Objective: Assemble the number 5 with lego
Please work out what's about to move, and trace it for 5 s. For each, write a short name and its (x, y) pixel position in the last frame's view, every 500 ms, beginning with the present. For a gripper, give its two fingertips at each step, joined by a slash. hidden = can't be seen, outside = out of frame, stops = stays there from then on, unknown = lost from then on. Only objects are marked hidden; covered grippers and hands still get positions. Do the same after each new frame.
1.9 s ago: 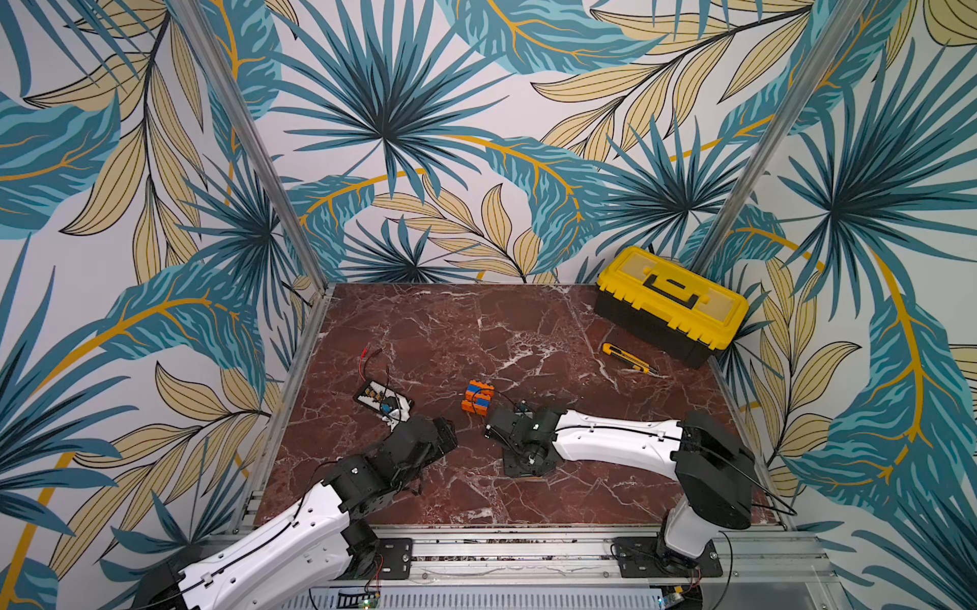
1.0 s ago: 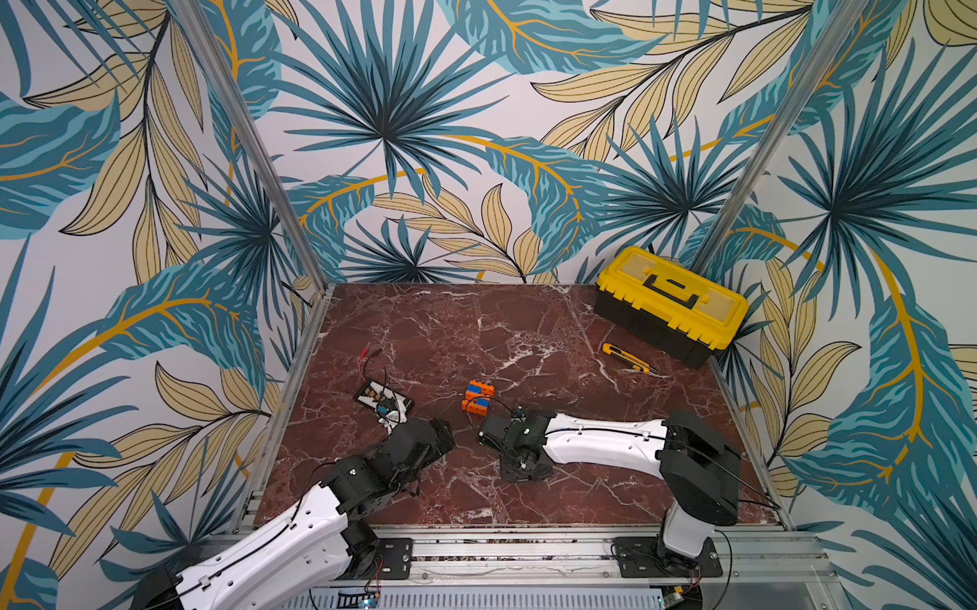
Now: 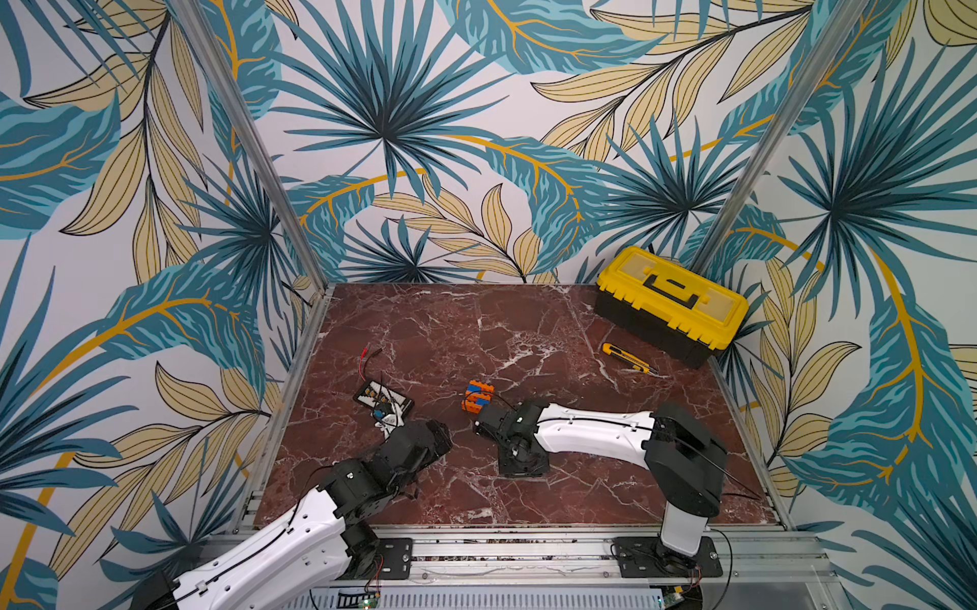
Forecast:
left gripper: (449, 445)/(438, 425) (449, 446)/(438, 425) (449, 446)/(438, 425) (450, 447)/(440, 425) (451, 447)/(441, 426) (452, 448)/(442, 426) (453, 448)/(443, 427) (461, 446)/(452, 424) (475, 442)/(469, 419) (510, 441)/(508, 416) (511, 441)/(510, 416)
right gripper: (504, 471)/(539, 471) (507, 471)/(542, 471) (509, 470)/(544, 470) (511, 470)/(547, 470) (508, 469)/(543, 469) (505, 468)/(540, 468) (502, 467)/(537, 467) (519, 457)/(553, 461) (548, 441)/(579, 451) (629, 433)/(663, 464) (647, 447)/(687, 488)

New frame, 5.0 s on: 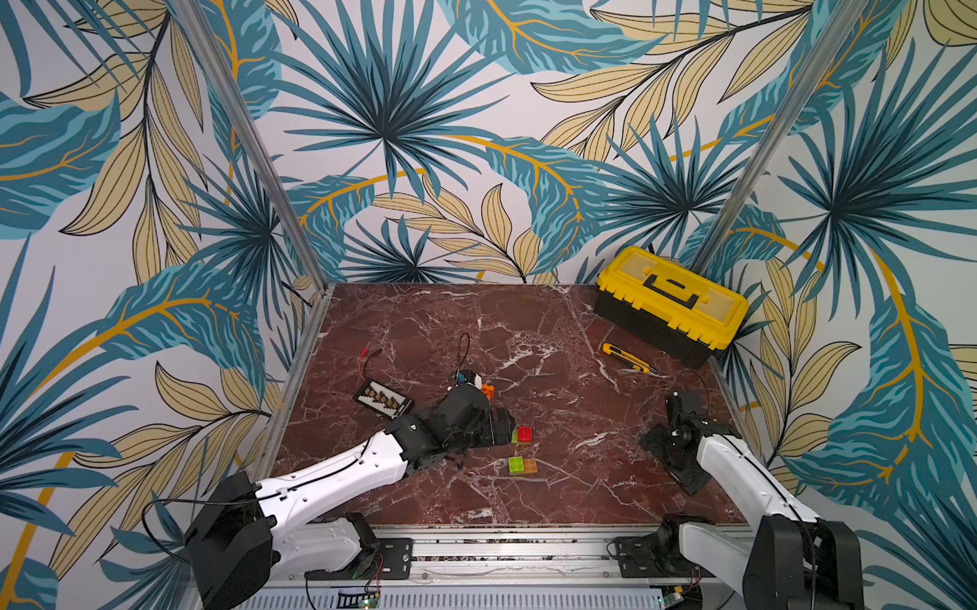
long orange lego brick: hidden (681, 474) (678, 473) (663, 458) (650, 443) (643, 435) (635, 427) (629, 421) (627, 422) (624, 420) (614, 416)
right gripper: (647, 447)/(687, 488) (640, 443)/(682, 482) (654, 448)/(694, 485) (648, 441)/(682, 472) (637, 430)/(669, 456) (629, 422)/(661, 447) (621, 416)/(653, 436) (614, 414)/(647, 425) (613, 415)/(647, 425) (610, 414)/(644, 423) (601, 412)/(633, 419)

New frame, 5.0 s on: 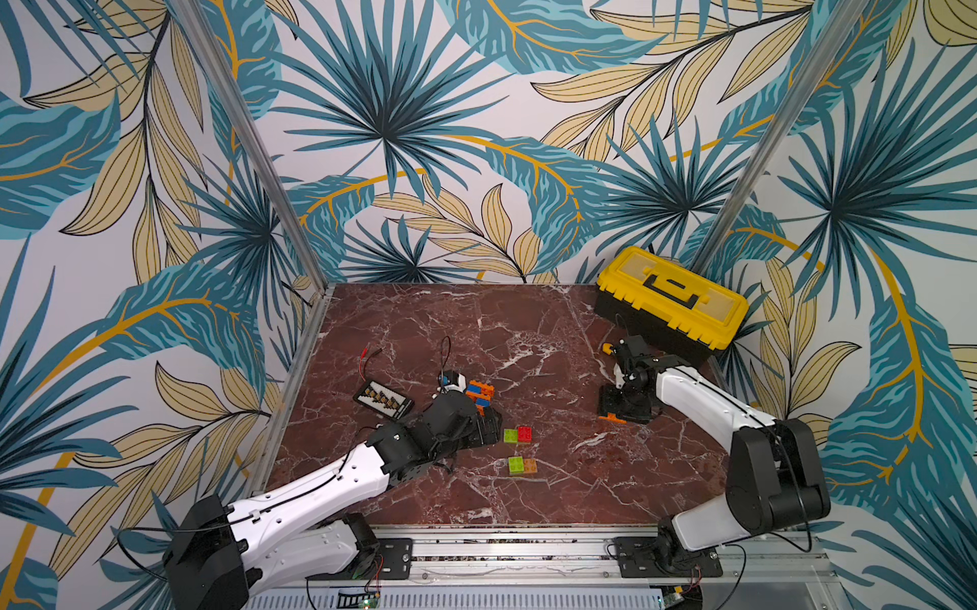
long orange lego brick: (614, 416) hidden hidden hidden hidden hidden hidden hidden (525, 470) stops
left gripper: (501, 441)/(499, 415) (486, 442)/(481, 417) (472, 444)/(464, 421) (461, 447)/(452, 425) (461, 447)/(452, 425) (461, 447)/(452, 425) (461, 447)/(452, 425) (461, 447)/(452, 425) (463, 448)/(455, 426) (471, 450)/(463, 427) (472, 450)/(464, 427)
right gripper: (601, 412)/(633, 419) (557, 434)/(589, 437) (520, 453)/(551, 453) (509, 461)/(543, 460) (507, 466)/(542, 465) (507, 468)/(542, 467) (505, 470)/(542, 468) (505, 470)/(543, 468) (507, 472)/(551, 468) (515, 468)/(557, 468) (514, 468)/(556, 468)

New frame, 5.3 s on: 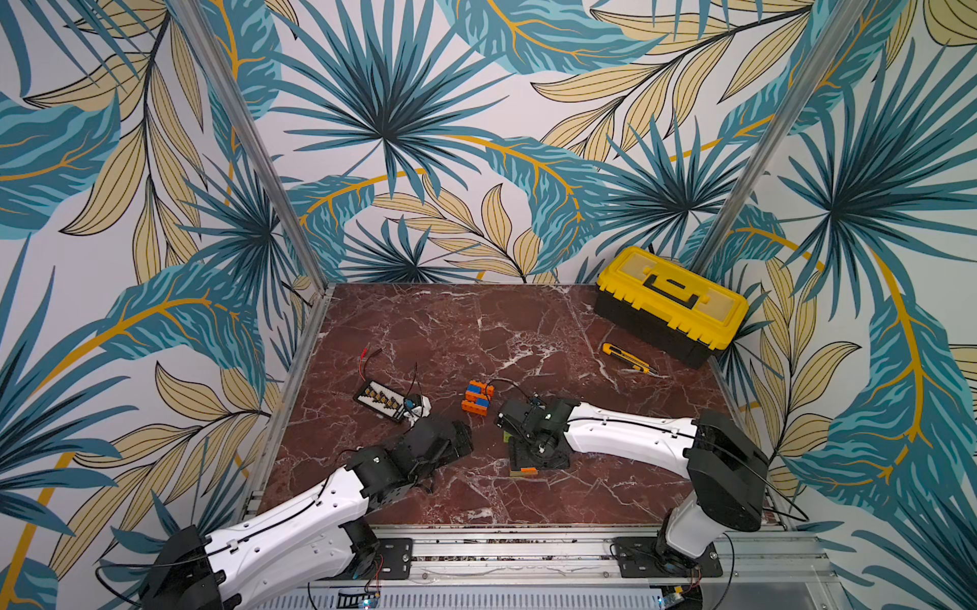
right gripper: (513, 467)/(556, 467) (512, 465)/(557, 464) (509, 464)/(558, 463) (499, 466)/(551, 466) (500, 469)/(546, 470) (504, 472)/(544, 472) (506, 473)/(544, 473) (508, 473)/(544, 472) (515, 438)/(549, 440) (507, 433)/(540, 435) (504, 432)/(539, 435)

